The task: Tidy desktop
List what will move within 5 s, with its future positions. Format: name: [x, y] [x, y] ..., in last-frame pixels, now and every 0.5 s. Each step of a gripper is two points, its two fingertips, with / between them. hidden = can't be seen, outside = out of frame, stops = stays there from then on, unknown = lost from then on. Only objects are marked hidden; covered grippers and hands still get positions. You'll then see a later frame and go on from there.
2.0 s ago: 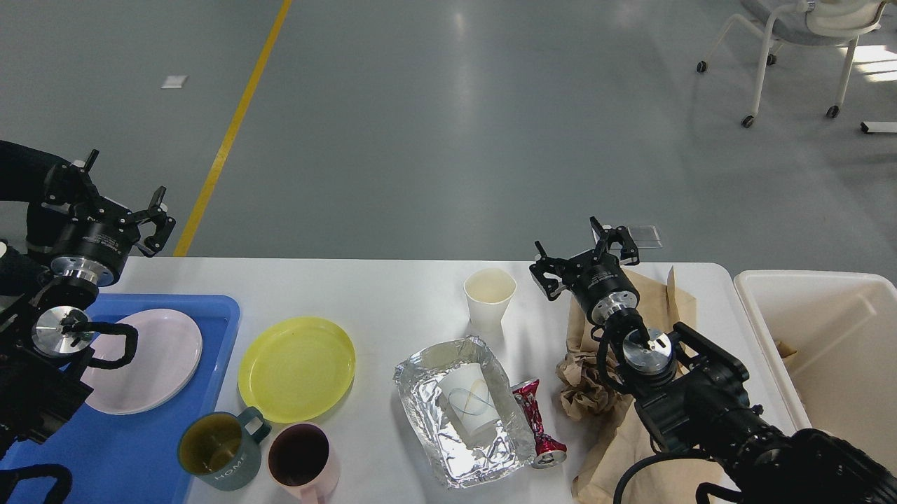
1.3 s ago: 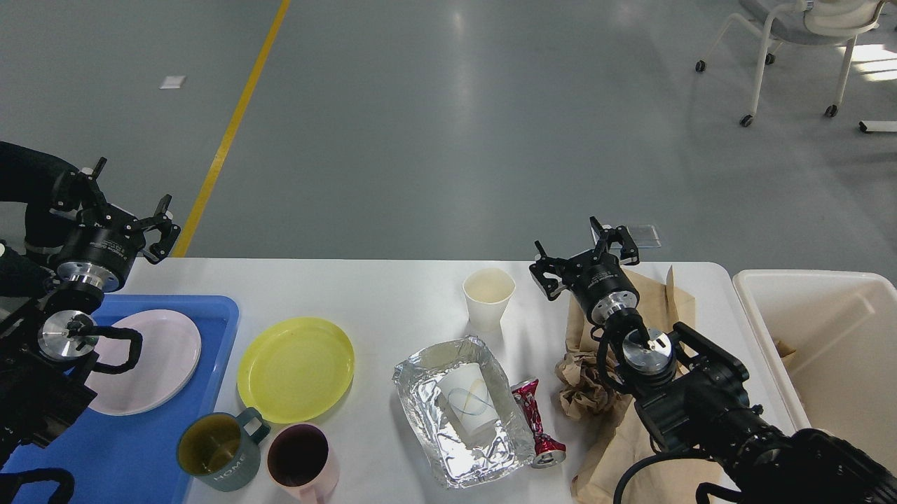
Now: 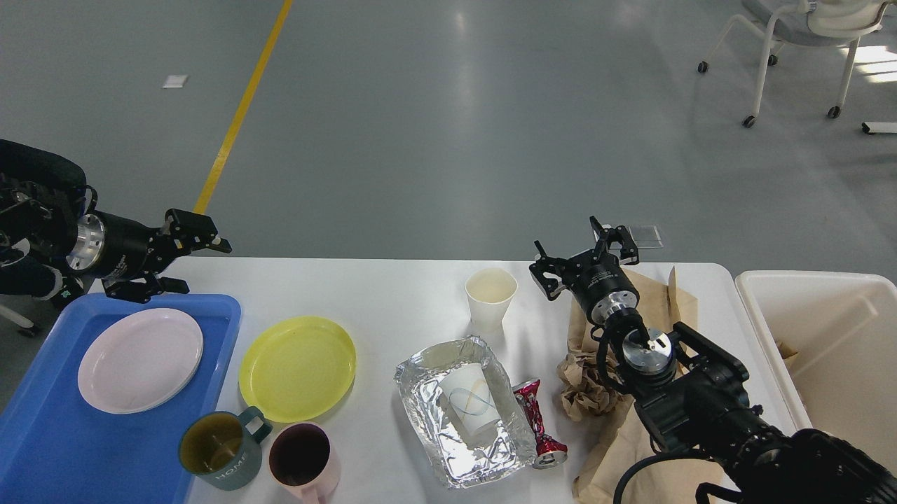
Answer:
dark teal mug: [221, 449] [221, 449] [221, 449] [221, 449] [221, 449] [220, 453] [216, 463] [224, 446] [232, 411] [189, 356] [107, 375]
robot's left gripper: [223, 242]/[185, 279] [219, 331]/[159, 346] [207, 390]/[142, 400] [202, 416]/[135, 420] [213, 451]/[149, 453] [203, 466]/[164, 467] [176, 466]/[160, 465] [182, 463]/[182, 463] [201, 416]/[201, 416] [153, 357]/[153, 357] [42, 390]/[42, 390]

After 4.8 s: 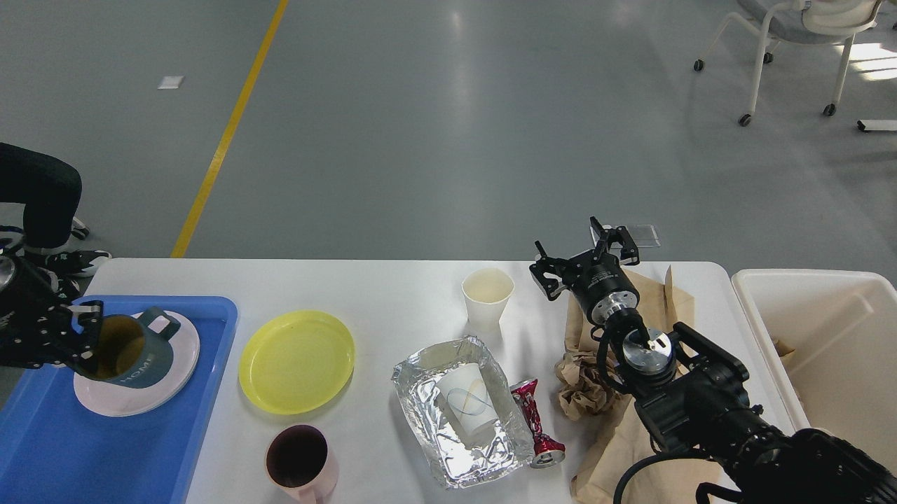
dark teal mug: [132, 349] [58, 421] [18, 442] [25, 453] [30, 459] [36, 464] stops
robot's left gripper: [77, 369]/[77, 369] [5, 454]/[5, 454] outside outside outside outside [13, 474]/outside outside [64, 325]/outside [208, 321]/[137, 322] [262, 370]/[196, 366]

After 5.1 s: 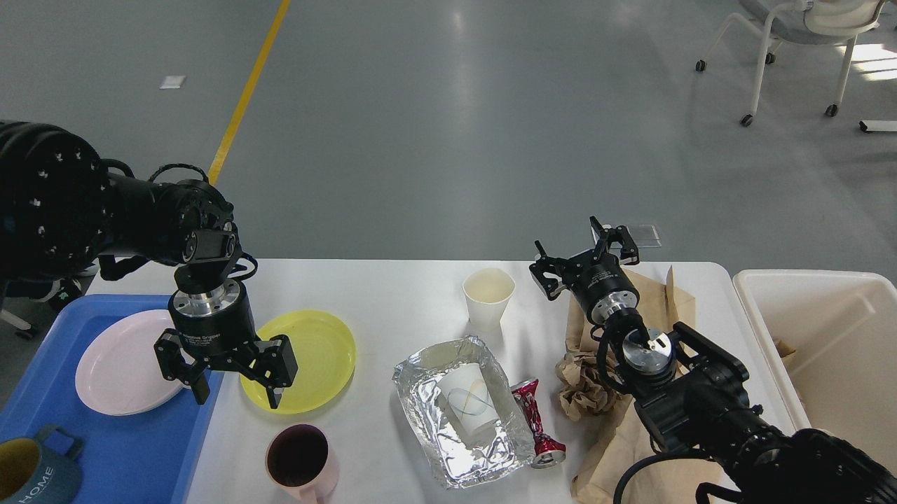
pink mug: [303, 465] [303, 465] [303, 465] [294, 466] [314, 452] [280, 390] [176, 337] [130, 382] [104, 436] [107, 451] [117, 456]
robot's left gripper: [270, 396]/[205, 391] [283, 435]/[221, 430] [290, 452]/[238, 446] [259, 457]/[253, 456] [287, 452]/[287, 452] [274, 360]/[274, 360] [136, 342]/[136, 342] [62, 422]/[62, 422] [54, 457]/[54, 457] [66, 461]/[66, 461] [77, 465]/[77, 465]

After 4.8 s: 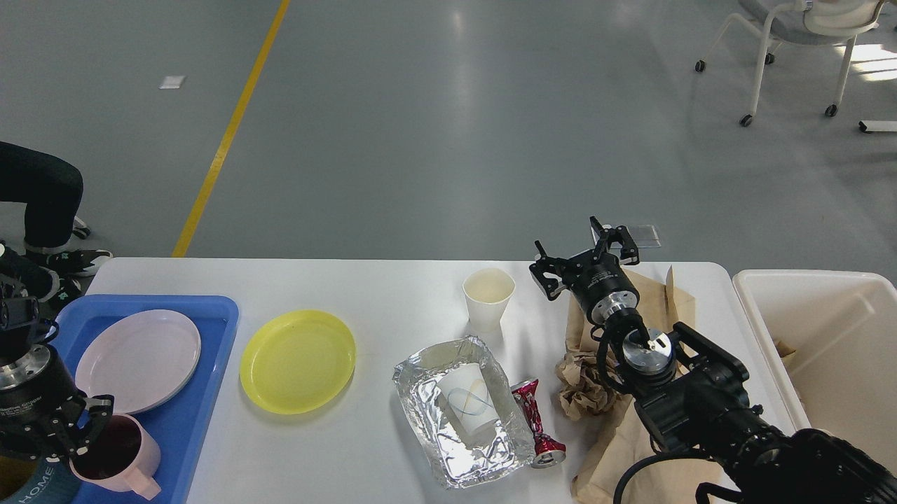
robot's left gripper: [74, 464]/[74, 464] [89, 468]/[79, 470] [109, 461]/[65, 473] [114, 426]/[43, 445] [106, 356]/[33, 373] [147, 283]/[79, 293] [227, 271]/[165, 278] [248, 285]/[188, 291] [262, 280]/[204, 284] [275, 294]/[219, 298] [273, 302]/[218, 308]

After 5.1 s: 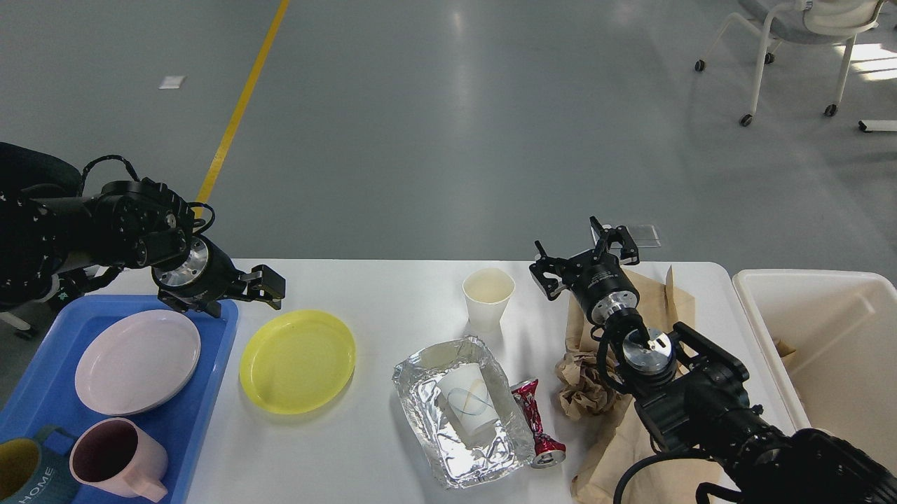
robot's left gripper: [275, 303]/[220, 310] [295, 317]/[244, 328] [282, 359]/[229, 373] [288, 378]/[238, 397] [280, 398]/[228, 418] [270, 393]/[219, 415] [265, 388]/[222, 406] [269, 387]/[230, 405] [265, 394]/[238, 406] [265, 399]/[244, 409] [261, 403]/[247, 409]

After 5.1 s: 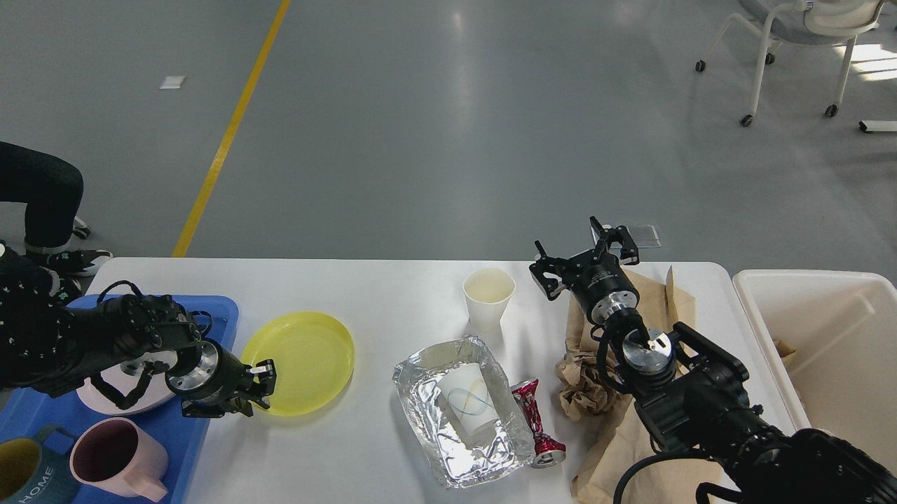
yellow plate: [297, 364] [307, 378] [313, 381] [276, 323] [164, 312] [132, 323] [137, 341] [133, 348] [131, 341] [139, 340] [148, 347]
robot's left gripper: [261, 403]/[248, 408] [261, 412]/[254, 415] [258, 398]/[258, 398] [222, 339]/[222, 339] [96, 348]/[96, 348] [63, 355]/[63, 355] [73, 376]/[73, 376] [67, 385]/[67, 385] [70, 378]/[64, 382] [92, 366]/[65, 385] [109, 363]/[61, 398]

